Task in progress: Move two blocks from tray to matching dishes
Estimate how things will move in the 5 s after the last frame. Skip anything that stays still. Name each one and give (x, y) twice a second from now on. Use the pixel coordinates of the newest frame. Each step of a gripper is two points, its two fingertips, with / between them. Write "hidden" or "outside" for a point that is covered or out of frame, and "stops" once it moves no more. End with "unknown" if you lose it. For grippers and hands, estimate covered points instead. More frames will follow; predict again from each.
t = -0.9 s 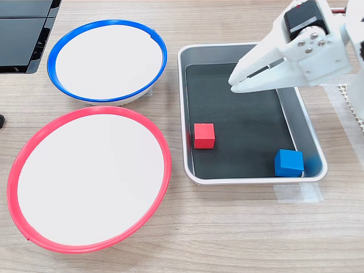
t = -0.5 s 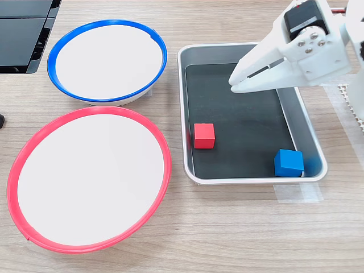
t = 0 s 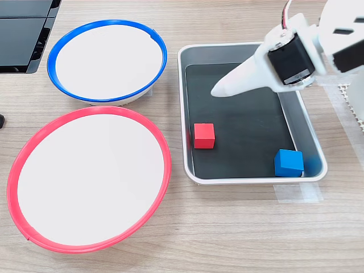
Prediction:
red block: (204, 136) (204, 136) (194, 139) (115, 170) (90, 180) (82, 184) (74, 187) stops
blue block: (289, 163) (289, 163) (286, 165) (286, 165) (285, 165) (285, 164) (285, 164) (275, 137) (155, 69) (116, 62) (104, 72)
white robot gripper: (214, 91)/(212, 94) (209, 116)/(209, 139) (200, 128)/(197, 150) (114, 152)/(132, 183) (143, 153)/(160, 186) (205, 147)/(215, 180) (267, 142)/(270, 174) (273, 124)/(270, 146) (145, 64)/(165, 68) (155, 59)/(171, 62) (206, 70)/(211, 77)

